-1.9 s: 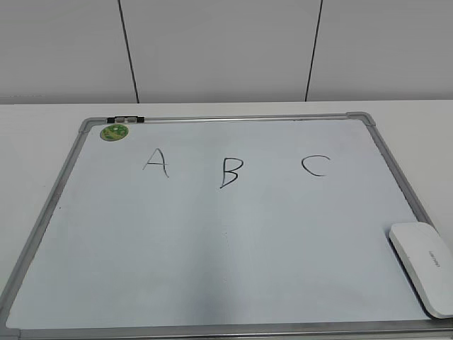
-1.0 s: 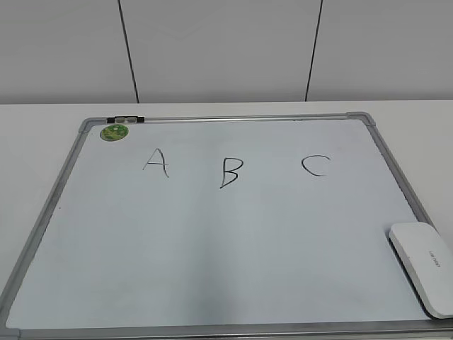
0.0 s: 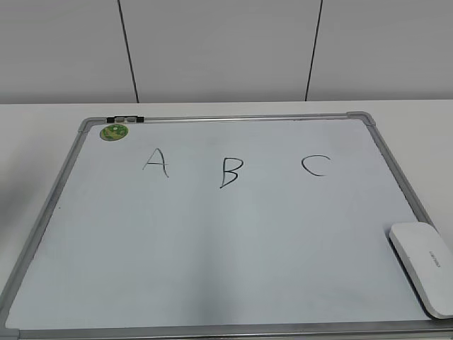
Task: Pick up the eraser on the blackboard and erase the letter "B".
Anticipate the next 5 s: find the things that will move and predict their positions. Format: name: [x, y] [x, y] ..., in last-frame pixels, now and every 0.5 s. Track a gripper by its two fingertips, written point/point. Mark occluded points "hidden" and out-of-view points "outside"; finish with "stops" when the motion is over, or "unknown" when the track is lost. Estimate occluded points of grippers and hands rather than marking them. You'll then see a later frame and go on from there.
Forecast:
left gripper: outside [43, 192]/[16, 191] [51, 193]/[25, 193] [54, 194]/[33, 195] [53, 200]/[33, 201] [53, 204]/[36, 204] [53, 204]/[43, 204] stops

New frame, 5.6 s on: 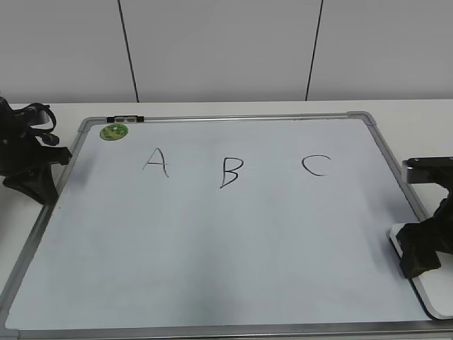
white eraser: [429, 269] [431, 249] [406, 158] [299, 133] [276, 152] [261, 162] [246, 160] [220, 171] [214, 175] [223, 170] [236, 165]
right gripper: [407, 276]/[452, 266] [409, 256]/[452, 246] [381, 166]/[430, 154] [278, 141]/[318, 124] [257, 159]/[294, 142] [243, 168]/[278, 152] [228, 169]/[262, 150] [203, 182]/[236, 159] [197, 186]/[230, 162] [207, 180]/[241, 159] [218, 174]/[253, 155]

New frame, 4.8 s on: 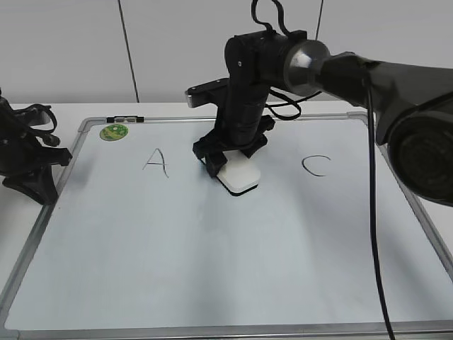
white eraser: [229, 167] [247, 161] [270, 131] [305, 98] [372, 127] [406, 168] [395, 181] [393, 186] stops
left gripper: [53, 204]/[44, 204] [53, 204]/[44, 204] [53, 204]/[44, 204] [53, 204]/[44, 204] [53, 204]/[44, 204] [53, 204]/[44, 204] [53, 204]/[44, 204] [53, 204]/[43, 204] [47, 182]/[29, 183] [39, 154]/[11, 156] outside
right gripper: [213, 176]/[248, 157] [230, 170]/[265, 152] [252, 141]/[288, 122] [285, 109]/[324, 90] [349, 136]/[395, 122] [382, 172]/[429, 165] [373, 185]/[419, 179] [373, 173]/[419, 169] [386, 132]/[433, 130] [413, 86]/[451, 83] [444, 50]/[452, 47]

